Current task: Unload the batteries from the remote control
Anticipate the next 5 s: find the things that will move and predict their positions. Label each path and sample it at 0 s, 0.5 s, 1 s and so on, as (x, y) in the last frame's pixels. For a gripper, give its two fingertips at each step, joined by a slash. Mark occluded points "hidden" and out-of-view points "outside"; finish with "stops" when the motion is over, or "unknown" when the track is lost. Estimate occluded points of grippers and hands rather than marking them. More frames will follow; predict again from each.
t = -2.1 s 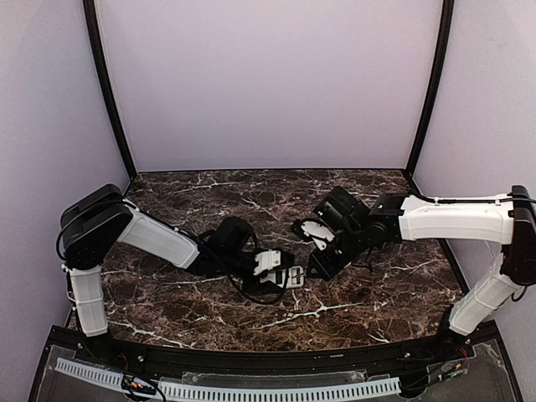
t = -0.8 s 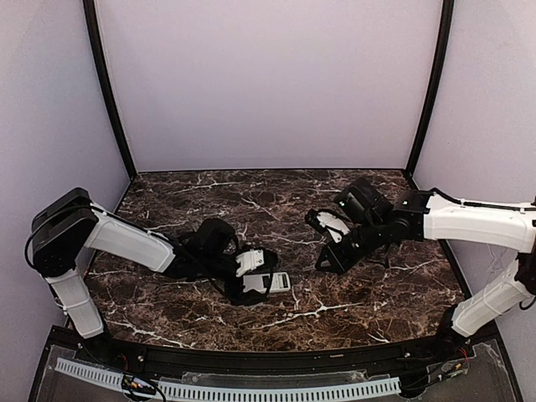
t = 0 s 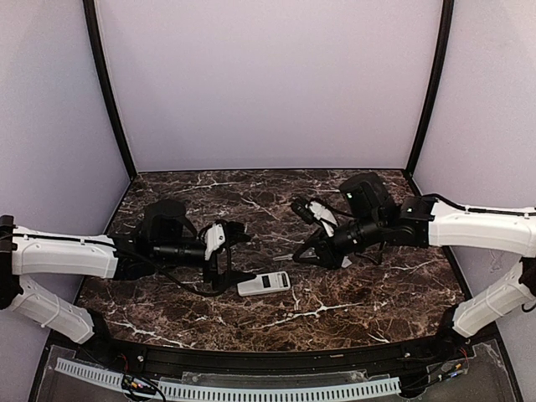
thin clear-handled screwdriver: (292, 256) (280, 264) (279, 267) (279, 268) (285, 259) (284, 254) (282, 255) (282, 255) (285, 258) (294, 259) (303, 258)
robot's left gripper: (251, 240)/(255, 277) (259, 251)/(258, 280) (267, 260)/(266, 278) (272, 271)/(272, 274) (273, 267)/(273, 269) (277, 260)/(278, 263) (278, 260)/(278, 262) (277, 260)/(278, 262) (273, 248)/(277, 275) (252, 237)/(265, 270) (227, 244)/(247, 272)
robot's right gripper: (294, 259)/(296, 256) (285, 266)/(286, 262) (281, 270)/(282, 266) (281, 270)/(281, 266) (284, 259)/(299, 248) (286, 253)/(297, 257) (282, 255)/(288, 258) (283, 255)/(285, 256) (286, 259)/(288, 259) (297, 256)/(300, 256) (304, 258)/(307, 258)

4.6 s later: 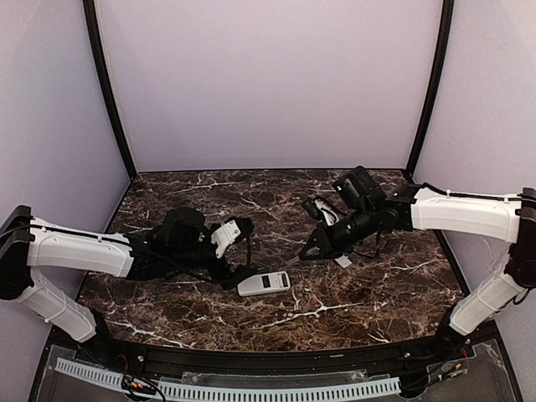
thin clear-handled screwdriver: (297, 259) (305, 257) (312, 256) (313, 257) (313, 257) (313, 257) (312, 260) (309, 258) (307, 256) (300, 256) (297, 256)
robot's left gripper: (239, 240)/(256, 271) (226, 252)/(245, 279) (224, 273)/(238, 302) (233, 279)/(244, 308) (242, 269)/(251, 298) (248, 275)/(254, 299) (251, 278)/(255, 295) (247, 280)/(251, 298) (245, 280)/(251, 298) (243, 280)/(249, 298) (241, 277)/(248, 295)
robot's right gripper: (301, 257)/(304, 257) (306, 258)/(309, 258) (315, 254)/(318, 254) (316, 256)/(319, 255) (316, 256)/(319, 255) (316, 256)/(319, 256) (313, 260)/(316, 259) (311, 255)/(314, 254) (307, 255)/(309, 253) (302, 256)/(305, 255) (297, 255)/(300, 253)

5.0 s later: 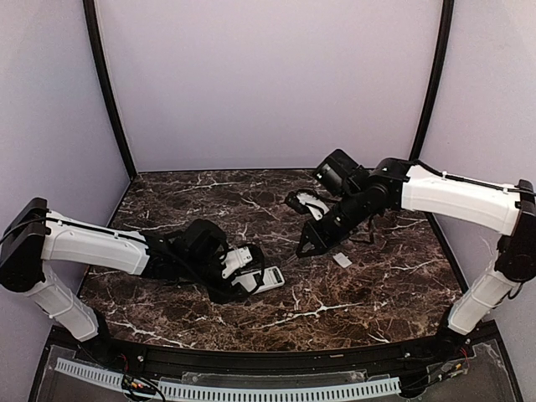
thin clear-handled screwdriver: (297, 255) (291, 260) (287, 265) (285, 266) (285, 266) (284, 267) (281, 270) (279, 271) (281, 272) (283, 272) (285, 273)
robot's right gripper: (298, 255)/(301, 253) (290, 260)/(293, 258) (287, 266)/(290, 264) (285, 266)/(288, 265) (285, 267)/(288, 265) (284, 268)/(287, 266) (282, 270)/(286, 268) (280, 274)/(283, 271) (280, 274)/(284, 272) (283, 274)/(286, 273) (285, 274)/(288, 273)

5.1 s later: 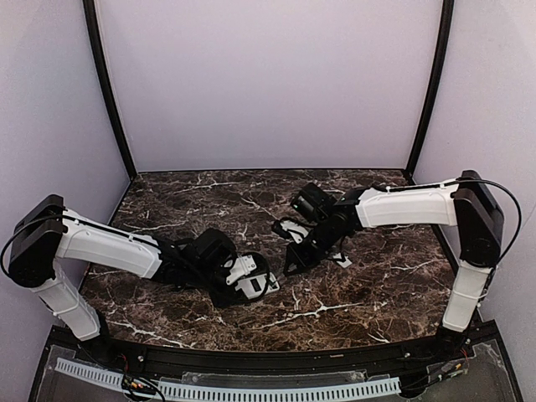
white remote control: (255, 286) (250, 284) (250, 280) (253, 276) (254, 273) (253, 272) (252, 271) (251, 271) (250, 270) (248, 266) (246, 260)
small green-black battery: (272, 282) (267, 281) (267, 276) (271, 271) (272, 268) (270, 267) (269, 266) (268, 267) (267, 268) stops
robot's left gripper: (237, 280)/(245, 297) (233, 277)/(240, 296) (233, 272)/(239, 292) (236, 268)/(241, 289) (238, 264)/(243, 285) (237, 261)/(242, 282) (236, 263)/(241, 283) (236, 264)/(241, 284) (235, 262)/(240, 281) (233, 262)/(238, 281) (233, 252)/(238, 271)
robot's right gripper: (286, 275)/(288, 273) (286, 278)/(289, 277) (287, 275)/(289, 274) (289, 272)/(292, 271) (290, 268)/(293, 267) (288, 264)/(291, 263) (286, 266)/(288, 265) (282, 264)/(285, 263) (283, 264)/(286, 264) (286, 268)/(289, 267) (296, 277)/(299, 277)

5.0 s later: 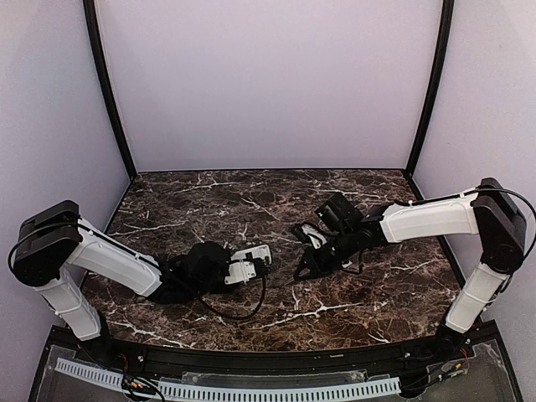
white remote control: (246, 260) (240, 250) (238, 241) hidden hidden hidden hidden hidden hidden hidden (193, 268)
thin clear-handled screwdriver: (295, 279) (299, 278) (299, 262) (287, 242) (276, 240) (273, 247) (269, 263) (266, 274) stops
small green-black battery: (265, 271) (265, 271) (265, 271) (265, 271) (265, 271) (264, 272) (261, 279) (257, 285) (252, 288) (247, 291) (244, 293)
robot's left gripper: (233, 252)/(238, 271) (230, 241)/(232, 259) (219, 226)/(229, 244) (191, 230)/(210, 241) (181, 258)/(201, 263) (182, 273)/(201, 276) (183, 274)/(202, 277) (181, 274)/(203, 277) (167, 266)/(201, 271) (149, 233)/(184, 240) (121, 216)/(156, 218)
robot's right gripper: (296, 277)/(299, 277) (300, 276)/(303, 275) (302, 260)/(305, 259) (285, 235)/(288, 234) (273, 237)/(276, 237) (275, 244)/(278, 245) (276, 245)/(282, 246) (276, 243)/(283, 243) (273, 233)/(290, 232) (288, 195)/(313, 192) (330, 186)/(358, 179)

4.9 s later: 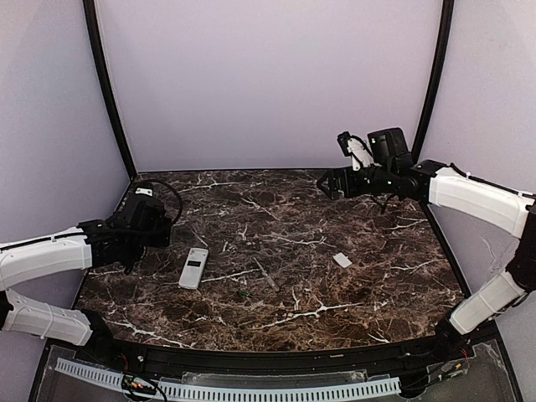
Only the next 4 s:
robot's left gripper: (127, 217)/(162, 221) (114, 217)/(147, 219) (111, 216)/(143, 219) (113, 215)/(144, 216) (120, 218)/(149, 220) stops
robot's right gripper: (318, 184)/(346, 178) (360, 182)/(392, 179) (390, 187)/(424, 190) (401, 213)/(433, 211) (401, 216)/(431, 213) (397, 213)/(425, 209) stops

